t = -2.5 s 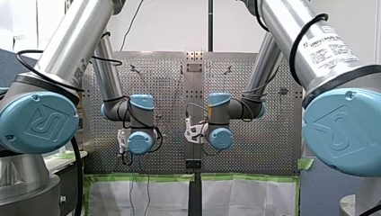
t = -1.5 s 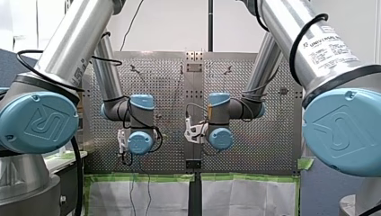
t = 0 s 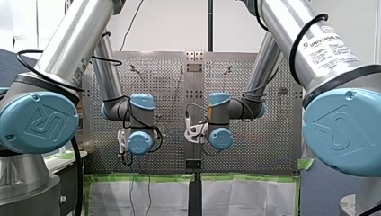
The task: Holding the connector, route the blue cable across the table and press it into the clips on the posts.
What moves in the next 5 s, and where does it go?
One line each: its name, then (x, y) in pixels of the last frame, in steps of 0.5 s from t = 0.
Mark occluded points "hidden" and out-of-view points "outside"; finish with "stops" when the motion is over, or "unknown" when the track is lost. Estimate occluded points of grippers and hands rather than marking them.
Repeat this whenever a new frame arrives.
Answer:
blue cable with connector: (145, 168) (145, 168) (145, 168) (145, 168) (145, 169) (143, 170) (142, 171) (136, 160) (127, 150) (126, 138) (120, 127)
robot's left gripper: (155, 130) (155, 130) (155, 130) (155, 130) (155, 130) (152, 137) (152, 137) (144, 129) (134, 113) (130, 90) (122, 76)
robot's right gripper: (204, 129) (204, 129) (204, 129) (202, 130) (203, 140) (203, 140) (203, 140) (194, 126) (181, 98) (174, 94) (171, 85)

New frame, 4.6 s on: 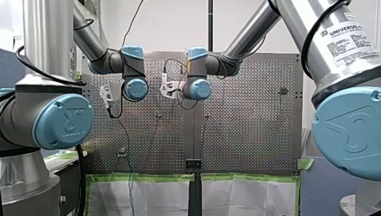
blue cable with connector: (126, 135) (120, 127) (122, 125) (122, 124) (118, 122) (117, 122) (115, 121) (122, 122) stops
robot's left gripper: (129, 85) (123, 76) (124, 74) (124, 69) (123, 67) (121, 67) (120, 69) (122, 75) (123, 77) (121, 79) (118, 77)
robot's right gripper: (173, 92) (171, 83) (167, 80) (166, 78) (164, 74) (163, 72) (164, 61) (167, 53) (169, 57) (169, 57) (167, 67)

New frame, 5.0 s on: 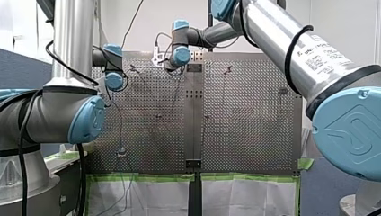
blue cable with connector: (121, 122) (123, 122) (123, 122) (124, 122) (124, 122) (124, 122) (124, 122) (124, 122) (123, 122) (127, 127) (126, 131)
robot's left gripper: (118, 77) (123, 73) (127, 65) (138, 71) (143, 68) (145, 70) (146, 74) (146, 75) (143, 81) (142, 91) (142, 102)
robot's right gripper: (167, 67) (169, 71) (169, 71) (169, 72) (169, 72) (170, 72) (170, 72) (170, 72) (168, 73) (169, 86) (170, 99)

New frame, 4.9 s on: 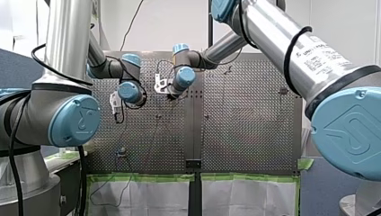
blue cable with connector: (126, 130) (126, 134) (124, 135) (122, 133) (120, 130) (118, 126) (118, 122) (118, 121) (118, 121) (120, 120) (124, 120)
robot's left gripper: (142, 99) (144, 113) (147, 117) (144, 117) (146, 119) (147, 117) (146, 116) (145, 117) (144, 119) (147, 115) (152, 115)
robot's right gripper: (169, 96) (172, 109) (176, 121) (176, 114) (175, 113) (179, 115) (186, 115) (190, 114) (191, 116) (194, 117) (195, 116)

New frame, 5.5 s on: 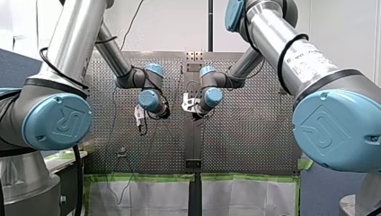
blue cable with connector: (127, 119) (127, 119) (128, 119) (128, 119) (128, 119) (129, 116) (129, 111) (129, 107) stops
robot's left gripper: (167, 112) (169, 116) (172, 116) (171, 120) (171, 118) (170, 108) (170, 93) (170, 77) (173, 70) stops
robot's right gripper: (195, 116) (194, 116) (195, 116) (195, 116) (195, 116) (196, 108) (200, 92) (203, 74) (200, 58) (200, 65) (204, 67)

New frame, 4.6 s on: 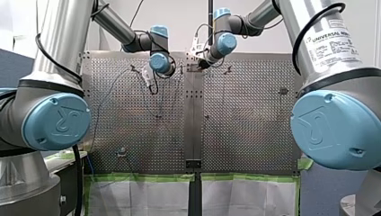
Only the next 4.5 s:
robot's left gripper: (171, 69) (170, 69) (171, 72) (170, 73) (170, 74) (172, 71) (177, 63) (188, 54) (195, 60) (198, 67)
robot's right gripper: (200, 66) (205, 67) (210, 68) (213, 69) (213, 69) (214, 67) (215, 66) stops

